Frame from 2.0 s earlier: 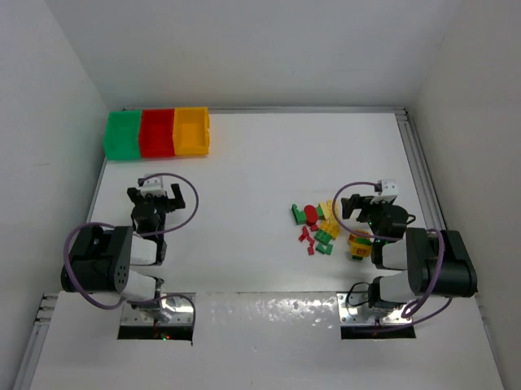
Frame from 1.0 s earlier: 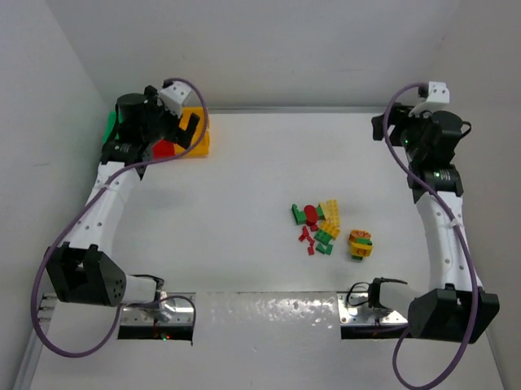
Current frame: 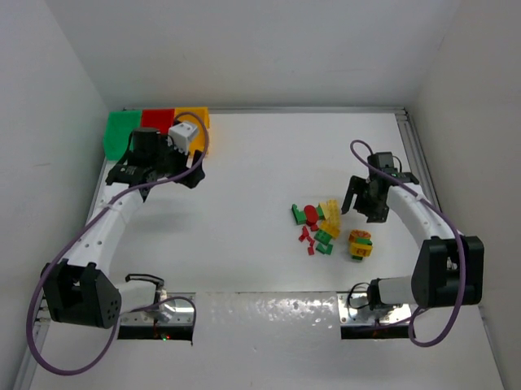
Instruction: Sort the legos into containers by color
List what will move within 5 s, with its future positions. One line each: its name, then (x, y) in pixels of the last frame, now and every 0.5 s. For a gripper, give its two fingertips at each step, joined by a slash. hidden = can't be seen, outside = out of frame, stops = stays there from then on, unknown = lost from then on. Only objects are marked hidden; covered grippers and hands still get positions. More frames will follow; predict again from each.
long yellow lego plate: (333, 212) (334, 212) (336, 212) (335, 204) (321, 163) (270, 168) (262, 167) (256, 164) (211, 142) (183, 129) (186, 131)
robot's left gripper: (186, 164)/(205, 175) (184, 163)/(204, 174) (183, 163)/(203, 173) (184, 163)/(203, 174) (202, 155)/(218, 161) (243, 159)/(258, 159) (257, 153)/(263, 153) (257, 156)/(261, 156) (185, 103)/(189, 103) (182, 116)/(186, 116) (189, 129)/(198, 129)
robot's right gripper: (344, 213)/(366, 220) (334, 212)/(349, 216) (330, 215)/(343, 217) (336, 212)/(341, 212) (316, 164)/(322, 163) (269, 171)/(275, 168) (261, 168)/(266, 166) (254, 172)/(274, 165) (259, 173)/(284, 163) (265, 177)/(290, 167) (268, 177)/(294, 168)

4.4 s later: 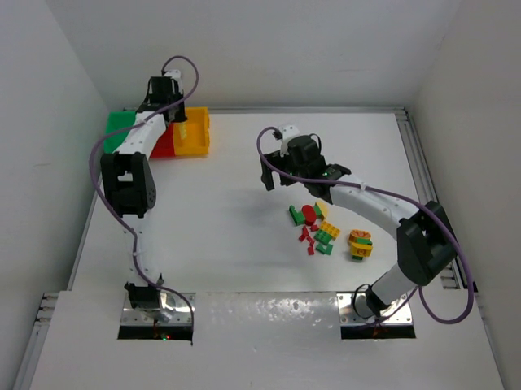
robot's left gripper: (179, 115)/(183, 115) (190, 127)/(195, 127) (186, 114)/(201, 115) (184, 90)/(196, 92) (195, 134)/(207, 138) stops
robot's right gripper: (264, 177)/(289, 167) (267, 177)/(293, 168) (273, 176)/(300, 167) (334, 194)/(361, 197) (318, 207)/(336, 207) (309, 211)/(331, 210) (328, 213)/(340, 213) (336, 228)/(350, 225) (331, 233)/(346, 230) (328, 233)/(343, 228) (326, 228)/(345, 220)

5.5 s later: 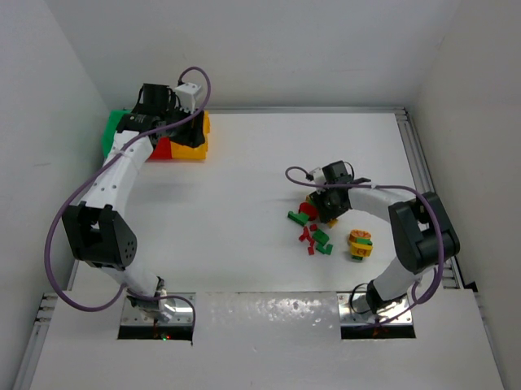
yellow rectangular lego brick: (329, 219) (334, 215) (287, 178) (263, 158) (261, 158) (232, 142) (196, 123) (188, 127) (190, 134) (190, 134) hidden
robot's left gripper: (192, 135)/(205, 140) (195, 134)/(209, 140) (248, 140)/(260, 148) (255, 151)/(267, 155) (260, 155)/(264, 156) (234, 139)/(239, 140) (191, 100)/(197, 101) (187, 120)/(193, 120) (180, 117)/(197, 119) (190, 97)/(194, 98) (196, 132)/(205, 135)
robot's right gripper: (323, 220)/(331, 215) (329, 216)/(336, 211) (282, 167)/(289, 162) (259, 162)/(266, 157) (257, 163)/(264, 158) (256, 167)/(282, 155) (264, 178)/(289, 165) (268, 183)/(293, 170) (270, 183)/(295, 169) (294, 188)/(315, 181) (319, 217)/(345, 210)

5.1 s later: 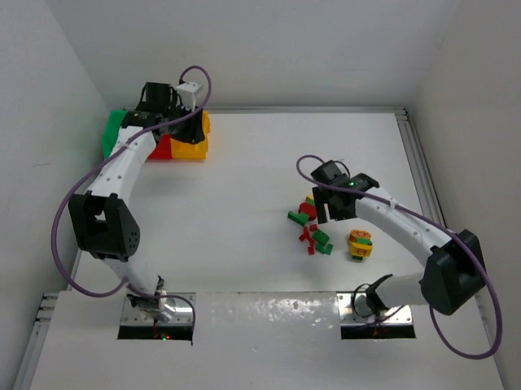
orange flower lego on green base: (359, 242) (359, 242) (357, 242) (331, 213) (304, 184) (269, 170) (263, 170) (261, 170) (251, 168) (245, 167) (250, 187)
rounded yellow printed lego: (361, 249) (361, 249) (357, 249) (335, 221) (312, 193) (280, 181) (274, 182) (273, 183) (277, 195) (280, 202) (282, 184)
robot's left gripper: (196, 134)/(205, 138) (200, 132)/(209, 136) (199, 130)/(209, 134) (199, 132)/(209, 136) (211, 136)/(224, 143) (243, 157)/(256, 160) (252, 164)/(263, 164) (257, 167)/(263, 166) (247, 168)/(252, 167) (236, 163)/(242, 162) (237, 172)/(243, 173)
robot's right gripper: (329, 218)/(359, 213) (348, 233)/(379, 236) (343, 245)/(369, 248) (345, 241)/(364, 241) (314, 191)/(331, 183) (264, 176)/(277, 163) (260, 179)/(272, 166) (261, 178)/(274, 165) (265, 192)/(277, 179) (270, 201)/(282, 189) (268, 169)/(284, 160)

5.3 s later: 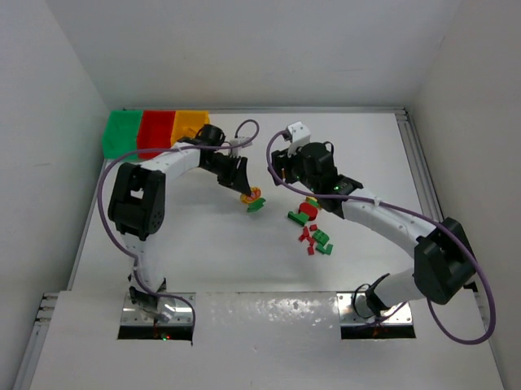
orange flower lego on green base: (253, 199) (249, 190) (244, 186) (241, 188) stops
rounded yellow printed lego: (282, 172) (285, 172) (294, 176) (297, 178) (299, 179) (300, 168) (294, 158) (284, 151) (273, 148) (268, 149) (267, 153)
robot's left gripper: (245, 192)/(250, 193) (245, 189)/(250, 190) (239, 169)/(245, 176) (236, 183)/(242, 189) (235, 178)/(250, 194) (253, 151)/(268, 168) (250, 129)/(259, 166) (263, 150)/(273, 182) (264, 141)/(278, 167) (269, 143)/(276, 155) (268, 152)/(272, 159)
robot's right gripper: (270, 166)/(287, 159) (272, 166)/(289, 159) (283, 167)/(301, 160) (287, 170)/(305, 163) (287, 170)/(305, 164) (290, 160)/(309, 156) (283, 144)/(302, 143) (269, 134)/(286, 136) (262, 136)/(277, 139) (257, 134)/(270, 137) (255, 139)/(271, 143)

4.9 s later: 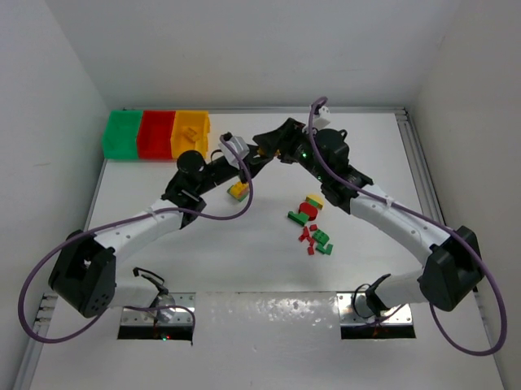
orange flower lego on green base: (239, 191) (239, 191) (239, 191) (239, 191) (239, 191) (239, 191) (239, 191) (239, 191) (239, 191) (245, 186) (257, 176)
rounded yellow printed lego: (268, 151) (263, 162) (241, 148) (201, 116) (187, 131) (187, 140) stops
robot's left gripper: (269, 150)/(273, 156) (264, 161)/(268, 167) (257, 163)/(262, 169) (188, 119)/(195, 121) (187, 125)/(194, 126) (183, 129)/(199, 132) (199, 119)/(202, 120) (229, 171)/(242, 192) (232, 179)/(245, 198) (242, 184)/(246, 190) (259, 164)/(263, 170)
robot's right gripper: (256, 137)/(270, 140) (266, 142)/(293, 146) (310, 143)/(343, 149) (310, 159)/(342, 161) (300, 165)/(331, 164) (300, 166)/(331, 166) (301, 169)/(316, 168) (298, 178)/(320, 176) (300, 186)/(322, 184) (300, 187)/(322, 186) (275, 190)/(297, 181)

